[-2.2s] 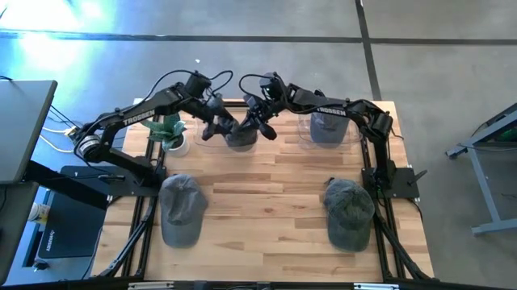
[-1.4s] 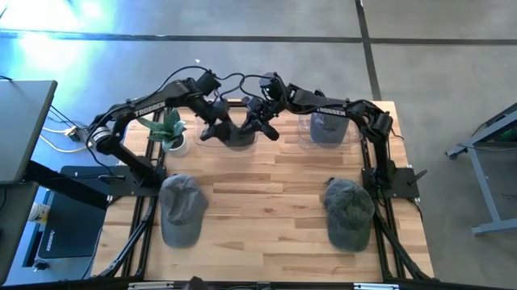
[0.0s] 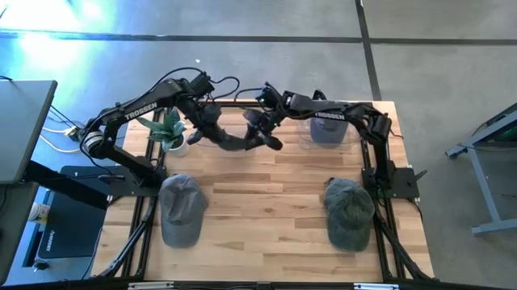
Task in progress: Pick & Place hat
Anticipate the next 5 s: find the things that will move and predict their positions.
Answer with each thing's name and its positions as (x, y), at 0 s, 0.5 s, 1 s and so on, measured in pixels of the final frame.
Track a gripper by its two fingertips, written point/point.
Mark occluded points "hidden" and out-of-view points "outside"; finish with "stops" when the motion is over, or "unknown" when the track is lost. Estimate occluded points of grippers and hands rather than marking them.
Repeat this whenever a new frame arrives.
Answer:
dark green cap: (231, 139) (229, 137) (224, 131) (223, 127) (226, 125) stops
robot's left gripper: (221, 141)/(220, 142) (217, 139)/(217, 140) (210, 124)/(210, 125) (213, 117)/(213, 117) (216, 114)/(216, 116) (214, 99)/(215, 106) (227, 93)/(227, 99) (247, 142)/(244, 150) (268, 171)/(267, 180) (275, 212)/(275, 220) (280, 212)/(281, 221)
robot's right gripper: (247, 149)/(243, 145) (239, 133)/(239, 133) (235, 120)/(235, 120) (238, 111)/(238, 108) (240, 114)/(241, 108) (244, 117)/(245, 112) (258, 121)/(260, 116) (287, 167)/(289, 163) (326, 192)/(327, 188) (330, 203)/(329, 197) (353, 202)/(353, 191)

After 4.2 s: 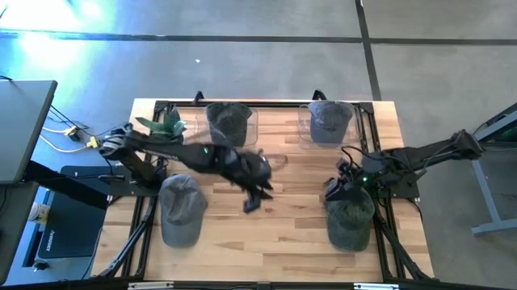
dark green cap: (349, 214) (349, 214) (349, 214) (349, 214) (348, 214) (339, 222) (318, 215) (299, 200) (293, 211) (288, 211) (282, 212)
robot's left gripper: (273, 191)/(273, 199) (278, 213)/(280, 221) (264, 211)/(266, 219) (203, 198)/(204, 207) (255, 212)/(256, 220) (269, 216)/(269, 225) (292, 191)/(292, 201) (303, 185)/(302, 203) (299, 208)/(295, 221) (296, 223)/(295, 225) (292, 224)/(292, 224)
robot's right gripper: (327, 200)/(326, 197) (339, 201)/(338, 195) (357, 201)/(358, 188) (336, 201)/(336, 189) (353, 196)/(355, 183) (341, 212)/(341, 211) (320, 208)/(319, 207) (307, 198)/(307, 196) (308, 205)/(307, 203) (315, 218)/(312, 214) (315, 220)/(308, 206)

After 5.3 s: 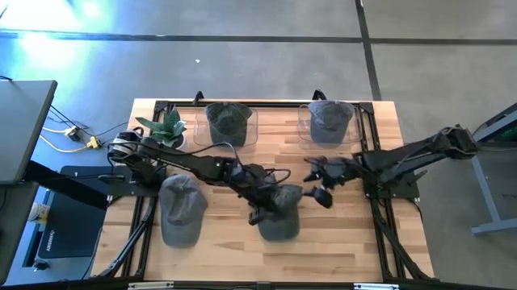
dark green cap: (279, 212) (277, 220) (277, 227) (289, 220) (293, 221) (295, 225) (287, 237) (283, 241) (285, 239) (285, 236) (285, 233)
robot's left gripper: (279, 211)/(279, 211) (262, 192)/(262, 192) (266, 194)/(266, 194) (284, 198)/(284, 199) (300, 193)/(296, 209) (295, 224)/(286, 235) (285, 239)/(284, 239) (284, 239)/(284, 239) (284, 233)/(284, 233) stops
robot's right gripper: (302, 195)/(303, 182) (288, 191)/(292, 184) (292, 211)/(292, 210) (301, 213)/(301, 212) (304, 216)/(303, 216) (306, 215)/(306, 215) (320, 230)/(320, 230) (312, 226)/(305, 219) (315, 244)/(302, 233) (315, 245)/(306, 237) (312, 240)/(310, 239)

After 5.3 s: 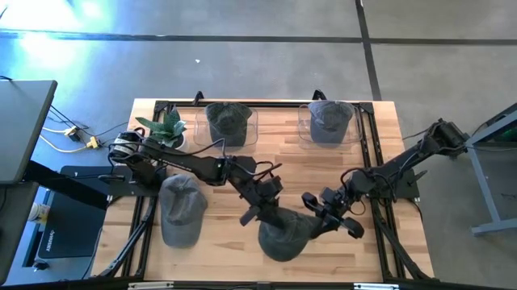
dark green cap: (287, 234) (288, 233) (288, 233) (288, 232) (286, 230) (288, 229) (277, 223) (263, 179) (236, 130) (228, 123) (227, 123)
robot's left gripper: (287, 226)/(286, 228) (282, 233)/(276, 237) (285, 231)/(281, 234) (296, 220)/(291, 225) (292, 223)/(291, 224) (291, 224)/(291, 224) (279, 223)/(279, 223) (259, 181)/(259, 181) (238, 142)/(238, 142) (227, 125)/(227, 125) (224, 132)/(224, 132)
robot's right gripper: (311, 238)/(310, 237) (313, 239)/(313, 239) (315, 239)/(315, 239) (311, 234)/(310, 233) (311, 232)/(307, 230) (315, 232)/(312, 231) (295, 218)/(294, 217) (270, 175)/(270, 175) (238, 125)/(238, 125) (228, 114)/(228, 114) (228, 118)/(228, 117)

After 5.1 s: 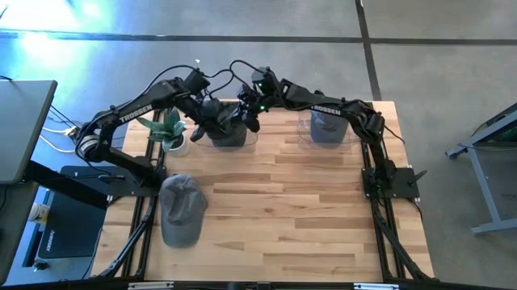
robot's left gripper: (224, 134)/(224, 134) (220, 130)/(220, 130) (221, 119)/(221, 120) (218, 114)/(218, 118) (219, 111)/(219, 116) (226, 124)/(225, 126) (226, 119)/(226, 120) (224, 107)/(224, 107) (221, 100)/(221, 102) (214, 105)/(215, 107) (214, 93)/(214, 93)
robot's right gripper: (228, 120)/(228, 120) (231, 123)/(231, 123) (233, 119)/(233, 119) (237, 117)/(238, 112) (236, 117)/(236, 112) (236, 125)/(236, 125) (237, 108)/(237, 108) (236, 105)/(238, 102) (231, 117)/(233, 111) (234, 115)/(236, 111) (237, 105)/(240, 102)

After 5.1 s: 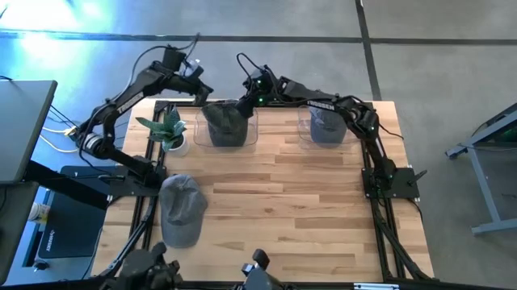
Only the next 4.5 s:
gray cap: (183, 210) (183, 210) (183, 210) (183, 210) (183, 210) (183, 210) (184, 212) (187, 222) (207, 214) (237, 192)
robot's left gripper: (213, 91)/(213, 91) (212, 111)/(212, 111) (214, 102)/(214, 102) (217, 115)/(217, 115) (221, 174)/(221, 174) (174, 200)/(175, 202) (172, 178)/(177, 194) (183, 197)/(183, 200) (212, 213)/(212, 214) (234, 197)/(234, 197)
robot's right gripper: (237, 104)/(240, 101) (234, 116)/(236, 113) (239, 117)/(240, 113) (249, 150)/(250, 145) (284, 171)/(285, 166) (302, 186)/(300, 182) (293, 181)/(292, 177) (271, 188)/(270, 182) (276, 193)/(276, 188) (265, 205)/(263, 191)

